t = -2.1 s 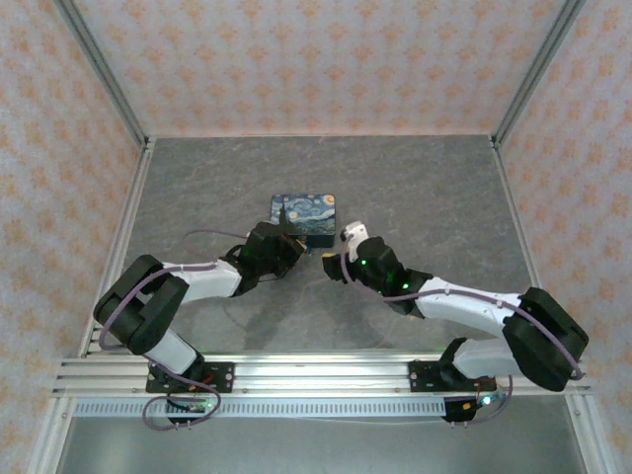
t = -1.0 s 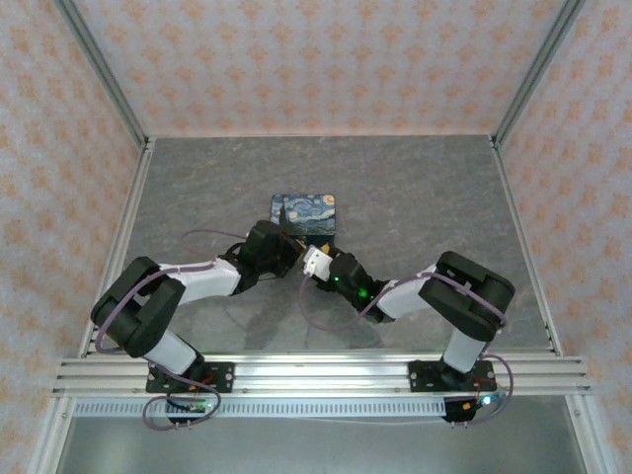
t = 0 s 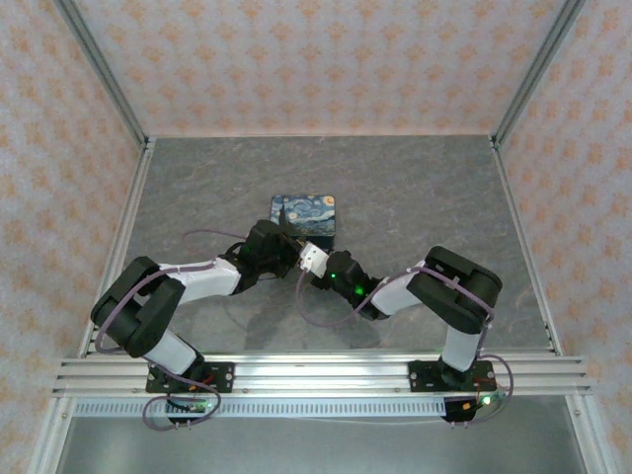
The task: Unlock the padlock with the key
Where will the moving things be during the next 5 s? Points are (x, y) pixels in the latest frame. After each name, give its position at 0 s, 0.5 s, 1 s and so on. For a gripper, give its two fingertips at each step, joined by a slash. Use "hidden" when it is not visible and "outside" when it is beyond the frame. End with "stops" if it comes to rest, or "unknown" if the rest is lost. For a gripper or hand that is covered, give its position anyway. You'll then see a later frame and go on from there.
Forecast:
robot's left gripper: (303, 249)/(303, 249) (303, 249)/(303, 249) (301, 247)/(301, 247) (282, 253)/(296, 238) (252, 227)/(274, 210) (255, 222)/(279, 211) (259, 232)/(281, 221) (260, 244)/(284, 232) (287, 220)/(307, 212) (295, 226)/(313, 218) (295, 225)/(313, 218)
robot's right gripper: (311, 255)/(313, 252) (311, 253)/(311, 253) (309, 252)/(309, 252) (310, 253)/(310, 253) (313, 254)/(315, 255) (318, 248)/(329, 253) (317, 221)/(328, 226) (323, 234)/(337, 238) (314, 233)/(325, 236) (309, 234)/(318, 236) (308, 235)/(316, 236)

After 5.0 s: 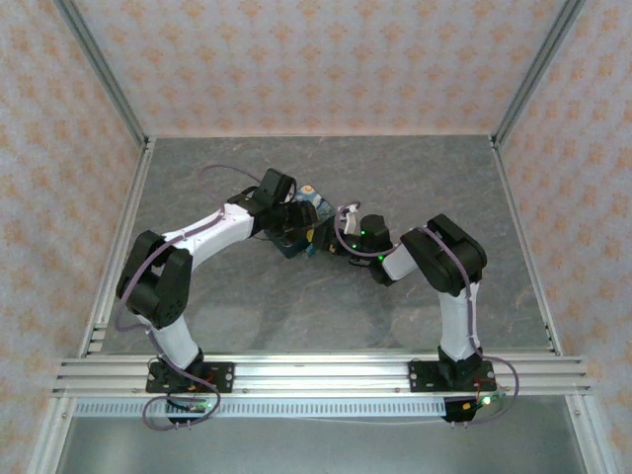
small blue padlock with key: (310, 250) (309, 251) (308, 251) (308, 250) (312, 248) (322, 243) (332, 239) (343, 246) (355, 271) (367, 296) (372, 306)
robot's left gripper: (295, 225)/(313, 218) (295, 225)/(313, 218) (294, 225)/(312, 218) (294, 225)/(312, 218) (294, 225)/(312, 217) (295, 224)/(314, 217) (292, 224)/(314, 216) (255, 213)/(287, 203) (229, 225)/(263, 213) (221, 223)/(256, 210) (180, 218)/(219, 204)
robot's right gripper: (308, 235)/(316, 236) (306, 236)/(315, 238) (304, 242)/(311, 244) (306, 243)/(312, 244) (312, 242)/(312, 242) (323, 237)/(323, 237) (334, 232)/(334, 232) (355, 238)/(355, 238) (373, 292)/(373, 292) (369, 281)/(379, 284) (410, 220)/(444, 231)

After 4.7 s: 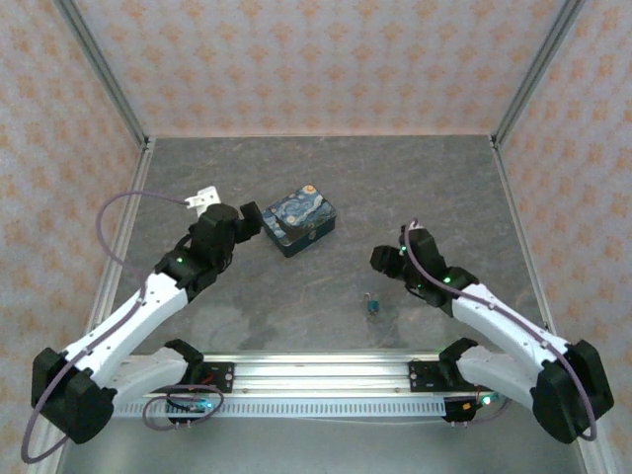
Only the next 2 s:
robot's left gripper: (213, 220)/(248, 207) (171, 239)/(209, 225) (175, 235)/(211, 226) (191, 227)/(226, 225) (189, 221)/(224, 218)
robot's right gripper: (376, 254)/(392, 259) (430, 220)/(464, 233) (432, 218)/(464, 228) (426, 219)/(458, 227) (426, 219)/(458, 227)

